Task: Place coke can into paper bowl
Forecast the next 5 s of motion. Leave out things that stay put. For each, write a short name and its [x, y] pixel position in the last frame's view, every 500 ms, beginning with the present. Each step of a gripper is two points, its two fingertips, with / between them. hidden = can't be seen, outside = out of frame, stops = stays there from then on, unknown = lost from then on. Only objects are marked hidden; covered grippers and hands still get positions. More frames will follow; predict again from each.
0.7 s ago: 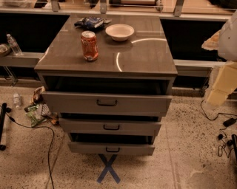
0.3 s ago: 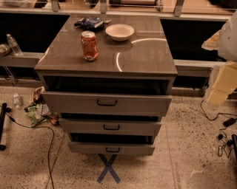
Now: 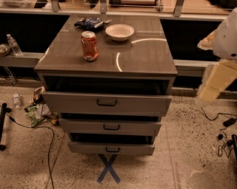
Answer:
robot gripper: [200, 102]/[198, 45] [155, 89]/[165, 44] [134, 82]/[152, 41] [122, 78]/[147, 41] [107, 68]/[133, 41] [101, 58]/[127, 36] [95, 54]/[119, 35] [88, 52]/[110, 36] [82, 50]/[104, 34] [78, 47]/[97, 32] [79, 41]/[92, 32]

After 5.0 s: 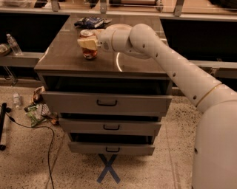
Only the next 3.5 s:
red coke can: [88, 45] [89, 29] [95, 21] [104, 18] [113, 18] [120, 18] [119, 23] [120, 24]
robot gripper: [79, 41]/[92, 32] [79, 26]/[92, 16] [85, 18]/[97, 8] [94, 15]/[106, 6] [104, 14]/[116, 6] [110, 15]/[122, 6] [110, 20]/[121, 12] [108, 22]/[122, 12]

